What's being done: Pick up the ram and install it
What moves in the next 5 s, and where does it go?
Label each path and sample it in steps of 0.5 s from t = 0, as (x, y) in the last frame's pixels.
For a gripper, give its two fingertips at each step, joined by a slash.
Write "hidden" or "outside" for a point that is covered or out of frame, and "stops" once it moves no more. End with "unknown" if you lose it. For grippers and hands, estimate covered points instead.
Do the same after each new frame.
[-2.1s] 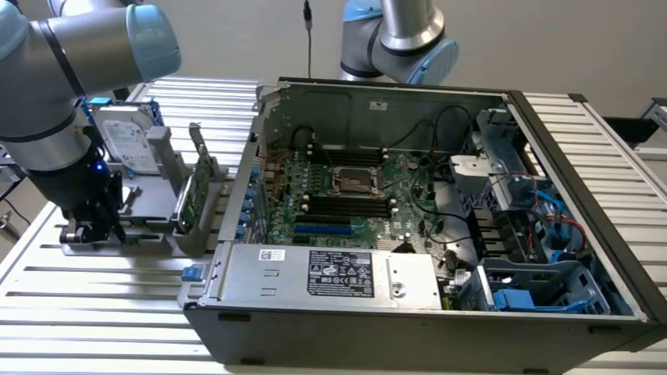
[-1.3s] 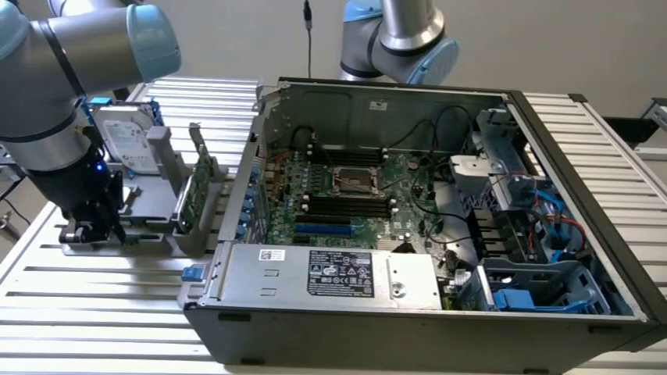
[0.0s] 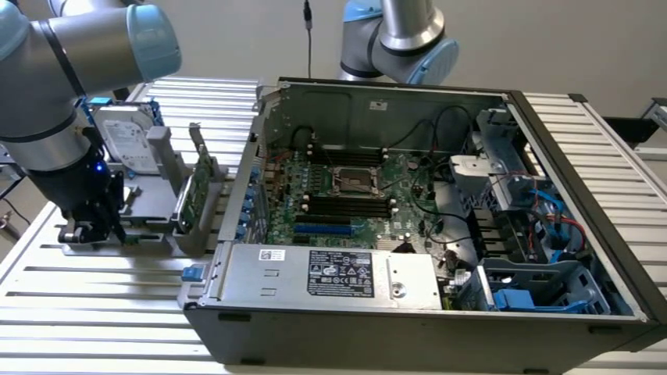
green RAM stick: (118, 241) (118, 241) (117, 239) (115, 236) (113, 233) (111, 229) (109, 222) (109, 213) (109, 202) (109, 192) (109, 182)
gripper: (117, 239)/(116, 241) (117, 239)/(116, 241) (116, 238)/(115, 240) (115, 237)/(114, 239) (113, 233)/(112, 235) (109, 227)/(108, 229) (106, 221)/(104, 223) (103, 212)/(102, 214) (107, 202)/(105, 204) (107, 191)/(105, 193) (110, 181)/(109, 183)

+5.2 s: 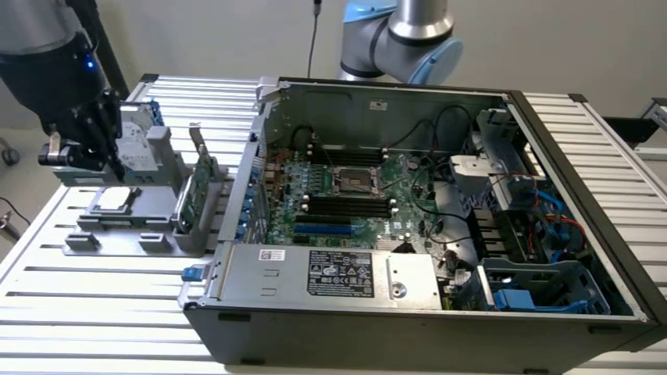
green RAM stick: (109, 178) (123, 170) (141, 162) (157, 154) (172, 145) (190, 142) (208, 138) (226, 135) (244, 134) (263, 136) (282, 138)
gripper: (114, 177)/(113, 180) (129, 170)/(128, 172) (144, 162)/(144, 164) (159, 153)/(158, 155) (173, 143)/(173, 145) (189, 135)/(189, 137) (208, 132)/(207, 135) (227, 132)/(227, 134) (246, 132)/(246, 135) (265, 133)/(265, 135) (284, 136)/(284, 138)

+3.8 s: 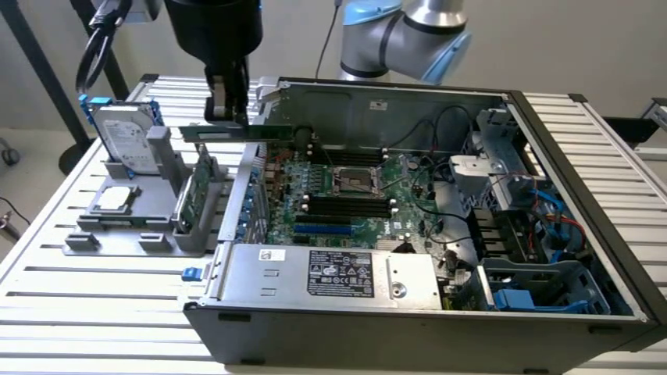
green RAM stick: (237, 133) (256, 135) (275, 137) (294, 139) (312, 142) (327, 143) (335, 141) (341, 138) (344, 142) (348, 145) (352, 149)
gripper: (238, 132)/(238, 134) (257, 133)/(257, 135) (276, 134)/(276, 137) (295, 138)/(295, 141) (314, 143)/(314, 145) (328, 143)/(328, 146) (335, 139)/(336, 142) (341, 137)/(342, 139) (347, 138)/(347, 140) (351, 142)/(351, 144) (353, 147)/(354, 149)

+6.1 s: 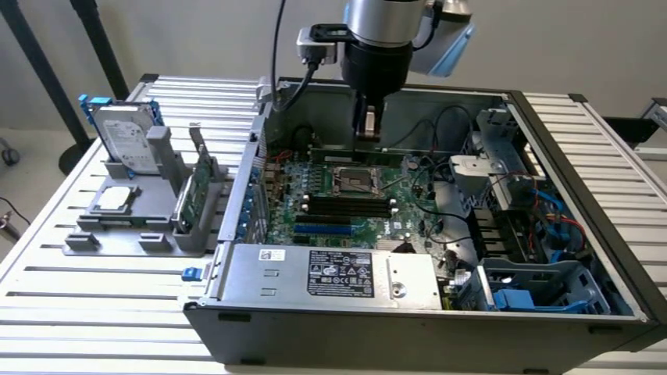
green RAM stick: (356, 157) (356, 160) (356, 162) (356, 162) (356, 163) (356, 163) (355, 167) (354, 171) (353, 176) (353, 181) (352, 186)
gripper: (357, 158)/(357, 159) (356, 161)/(356, 163) (356, 162)/(356, 164) (356, 162)/(356, 164) (356, 162)/(356, 164) (355, 163)/(355, 165) (355, 167)/(355, 169) (353, 172)/(353, 174) (353, 176)/(353, 178) (352, 181)/(352, 183) (352, 185)/(352, 187)

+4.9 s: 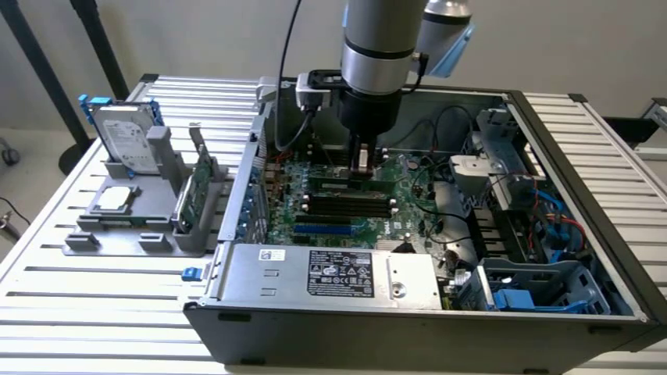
green RAM stick: (352, 185) (352, 191) (351, 194) (350, 197) stops
gripper: (352, 185)/(352, 186) (351, 189)/(351, 191) (351, 193)/(351, 195) (351, 196)/(351, 198) (351, 197)/(351, 199) stops

